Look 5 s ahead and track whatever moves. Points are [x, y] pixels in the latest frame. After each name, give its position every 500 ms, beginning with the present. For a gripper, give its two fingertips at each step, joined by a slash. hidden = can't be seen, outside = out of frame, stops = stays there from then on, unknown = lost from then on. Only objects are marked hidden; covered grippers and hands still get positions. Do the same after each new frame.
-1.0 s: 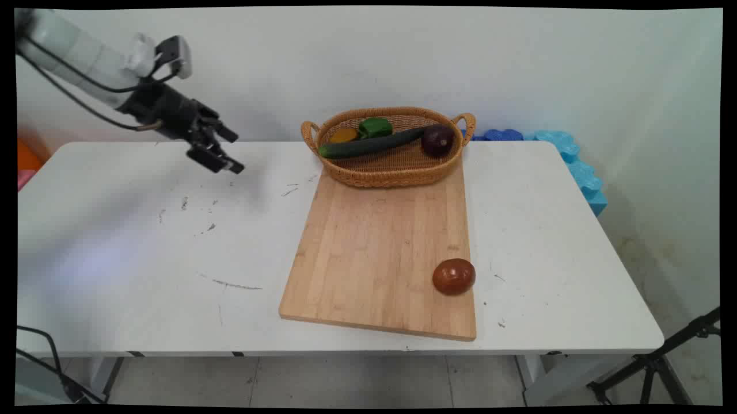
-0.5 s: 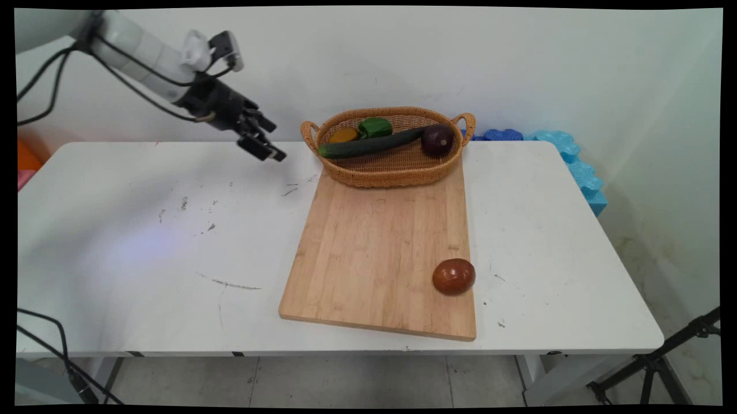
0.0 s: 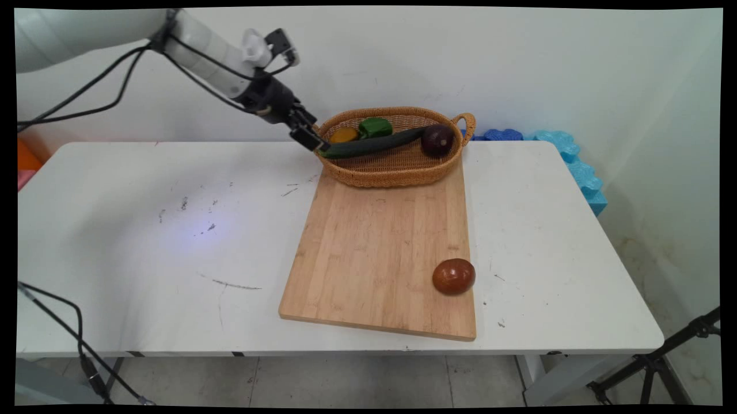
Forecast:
dark green cucumber: [371, 145] [371, 145] [371, 145] [372, 147] [374, 143] [375, 126] [371, 116] [366, 128] [362, 149] [366, 182] [370, 201]
purple onion: [438, 140] [438, 140] [438, 140] [438, 141] [440, 140] [434, 139] [426, 137] [422, 135] stops
black robot gripper: [325, 148]/[314, 121] [344, 152]/[334, 125] [357, 157]/[348, 132] [361, 157]/[354, 139] [362, 151]/[357, 137] [358, 136]/[353, 122] [346, 126]/[345, 113] [337, 137]/[336, 123] [332, 158]/[330, 142] [336, 191]/[335, 175] [341, 209]/[341, 193]

